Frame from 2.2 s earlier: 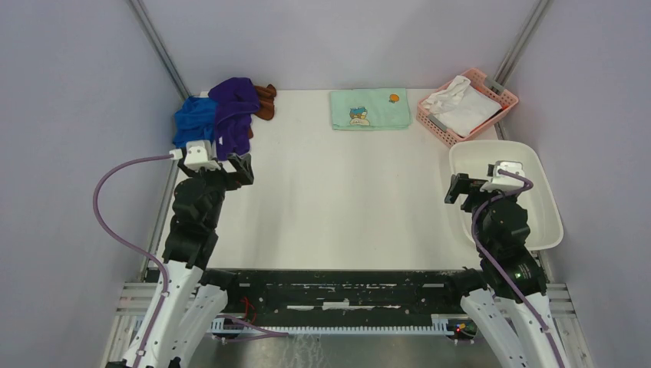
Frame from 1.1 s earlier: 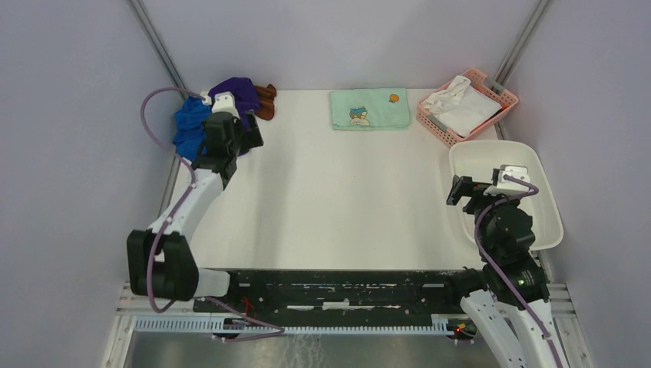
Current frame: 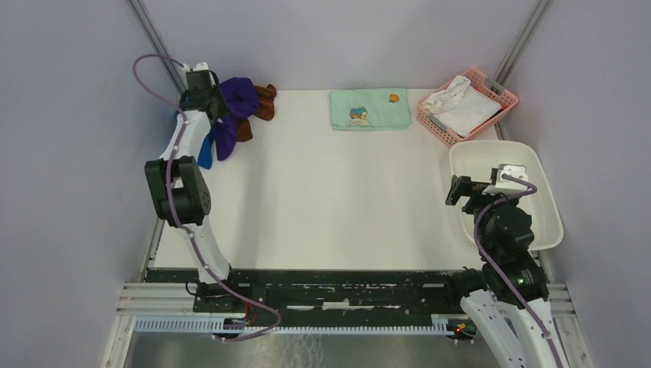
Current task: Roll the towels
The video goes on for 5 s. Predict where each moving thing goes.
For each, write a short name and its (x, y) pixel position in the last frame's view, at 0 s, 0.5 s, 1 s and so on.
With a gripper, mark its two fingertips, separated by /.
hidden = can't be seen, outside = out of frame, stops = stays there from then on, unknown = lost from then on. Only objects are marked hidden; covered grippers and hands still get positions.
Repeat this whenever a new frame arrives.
purple towel: (231, 113) (272, 139) (317, 168) (323, 173) (323, 173) (323, 173) (323, 173) (326, 172) (332, 167) (332, 154) (317, 187)
robot's left gripper: (224, 109)/(224, 109) (251, 38)/(251, 38) (362, 131)/(377, 137) (287, 144)/(308, 142) (244, 173)/(260, 161) (251, 177)/(260, 169) (254, 171)/(256, 170) (244, 165)/(244, 165) (204, 135)/(204, 135) (204, 124)/(204, 124) (192, 156)/(192, 156)
robot's right gripper: (454, 174)/(489, 177) (455, 175)/(490, 177) (441, 176)/(475, 175) (413, 176)/(442, 174) (396, 187)/(419, 186) (390, 196)/(401, 195) (388, 198)/(393, 197) (412, 181)/(412, 181) (435, 151)/(435, 151) (441, 134)/(441, 134) (439, 163)/(439, 163)

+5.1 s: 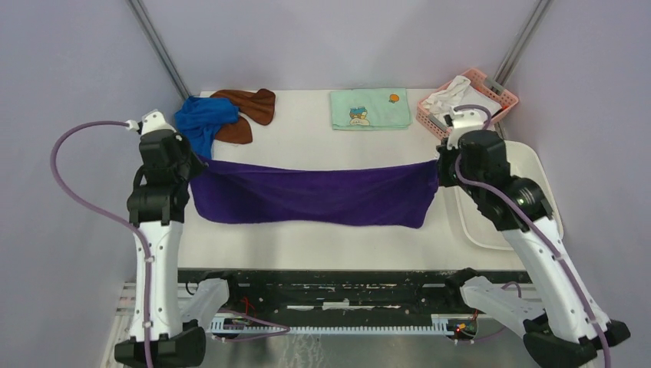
purple towel: (314, 194) (320, 190) (322, 179) (322, 179) (323, 181) (323, 184) stops
robot's left gripper: (195, 157)/(195, 157) (232, 156)/(232, 156) (224, 146)/(238, 139) (233, 182)/(250, 173) (229, 193)/(246, 183) (206, 194)/(224, 181) (214, 208)/(221, 202) (221, 203)/(225, 199) (226, 198)/(226, 198) (198, 202)/(205, 196) (212, 202)/(218, 197)
robot's right gripper: (436, 163)/(436, 163) (420, 151)/(420, 151) (411, 137)/(429, 136) (398, 186)/(417, 188) (400, 202)/(420, 206) (401, 207)/(421, 211) (399, 205)/(419, 210) (399, 205)/(419, 209) (399, 205)/(419, 209) (397, 206)/(417, 210) (393, 207)/(410, 210)

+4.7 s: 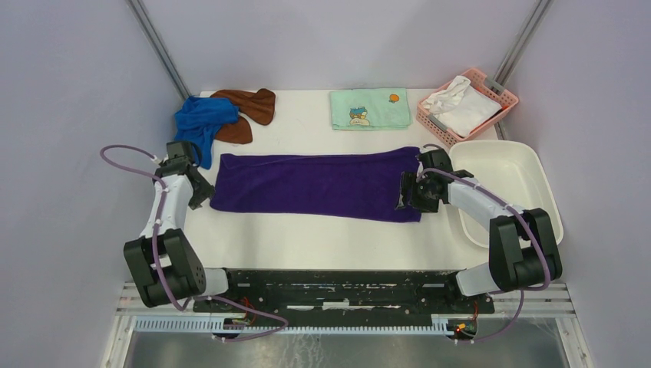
purple towel: (318, 185) (319, 185) (321, 187) (324, 193) (324, 198) stops
robot's left gripper: (201, 204)/(209, 198) (217, 203)/(222, 200) (219, 198)/(224, 194) (217, 203)/(222, 200) (212, 215)/(222, 207) (220, 188)/(233, 176) (222, 177)/(231, 166) (230, 177)/(238, 167) (234, 173)/(239, 165) (238, 175)/(239, 174) (229, 170)/(229, 170)
robot's right gripper: (396, 207)/(414, 210) (395, 211)/(412, 213) (402, 210)/(419, 214) (405, 213)/(424, 219) (408, 216)/(430, 222) (403, 193)/(425, 198) (399, 188)/(419, 192) (398, 188)/(419, 192) (398, 188)/(418, 192) (397, 186)/(417, 190) (403, 175)/(423, 181)

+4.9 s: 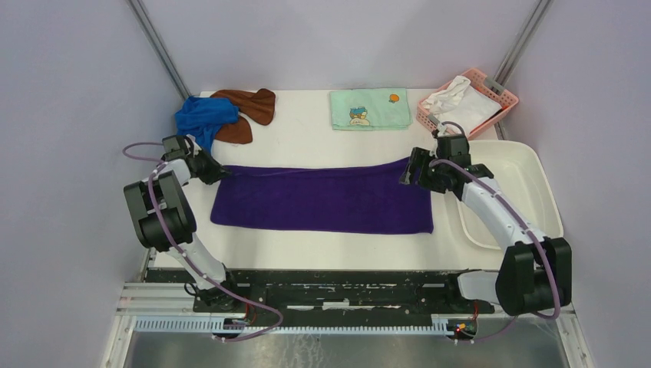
purple towel: (324, 198) (324, 198) (324, 198) (324, 198) (324, 198) (324, 195) (324, 177) (323, 179) (323, 177) (324, 165) (323, 169)
robot's left gripper: (231, 172)/(231, 172) (228, 171)/(228, 171) (228, 172)/(228, 172) (228, 172)/(228, 172) (229, 173)/(229, 173) (224, 166)/(224, 166) (224, 146)/(224, 146) (225, 150)/(225, 150) (219, 149)/(219, 149) (223, 135)/(223, 135) (222, 151)/(222, 151)
robot's right gripper: (401, 180)/(421, 185) (413, 154)/(431, 160) (413, 154)/(429, 151) (412, 156)/(425, 151) (415, 160)/(419, 158) (425, 154)/(425, 154) (431, 137)/(431, 137) (430, 144)/(430, 144) (435, 139)/(435, 139) (433, 126)/(433, 126) (433, 143)/(433, 143)

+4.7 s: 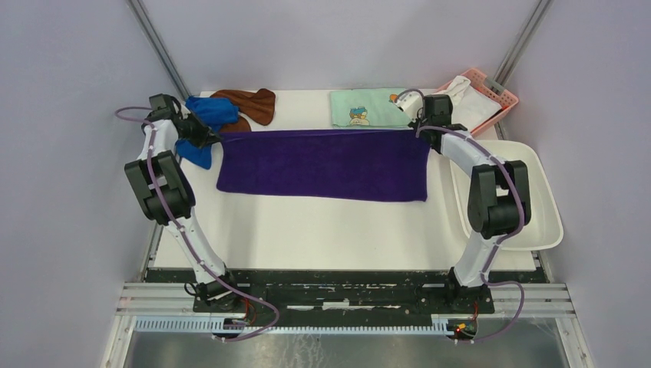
purple towel: (324, 164) (321, 174) (319, 179) (318, 180) (317, 182) (317, 184) (317, 184) (320, 181) stops
robot's left gripper: (223, 138)/(223, 138) (218, 159)/(218, 159) (215, 173)/(215, 173) (215, 186)/(215, 186) (212, 188)/(212, 188) (203, 191)/(210, 186) (219, 172)/(232, 164) (235, 184)/(247, 178) (239, 183)/(251, 175) (222, 191)/(237, 180) (219, 197)/(234, 184)
robot's right gripper: (434, 129)/(434, 129) (428, 155)/(428, 155) (430, 169)/(430, 169) (428, 180)/(428, 180) (427, 187)/(427, 187) (412, 190)/(420, 181) (404, 175)/(416, 170) (407, 180)/(420, 180) (411, 161)/(424, 163) (420, 177)/(433, 182) (421, 183)/(431, 191)

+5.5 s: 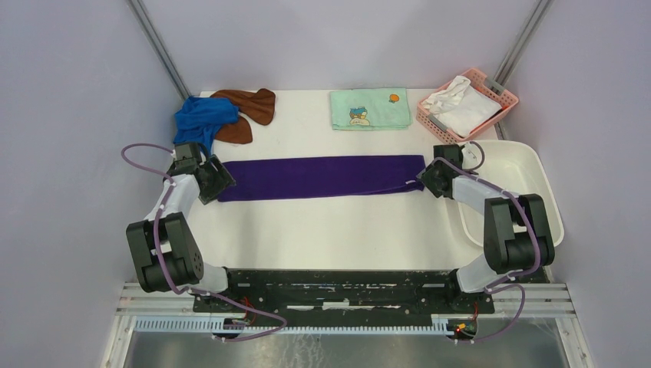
purple towel: (321, 178) (321, 178) (321, 178) (322, 178) (323, 178) (323, 178) (322, 176) (321, 166) (321, 162) (321, 168) (321, 172)
robot's left gripper: (219, 196)/(234, 184) (220, 195)/(235, 183) (221, 196)/(236, 184) (217, 206)/(230, 192) (221, 206)/(227, 199) (222, 200)/(224, 198) (211, 177)/(211, 177) (216, 137)/(216, 137) (217, 125)/(217, 125) (217, 151)/(217, 151) (217, 173)/(217, 173)
robot's right gripper: (422, 178)/(430, 186) (423, 177)/(430, 186) (426, 180)/(429, 185) (428, 185)/(428, 185) (432, 179)/(432, 179) (431, 179)/(431, 179) (434, 166)/(434, 166) (428, 132)/(428, 132) (431, 128)/(431, 128) (427, 146)/(427, 146) (428, 173)/(428, 173)

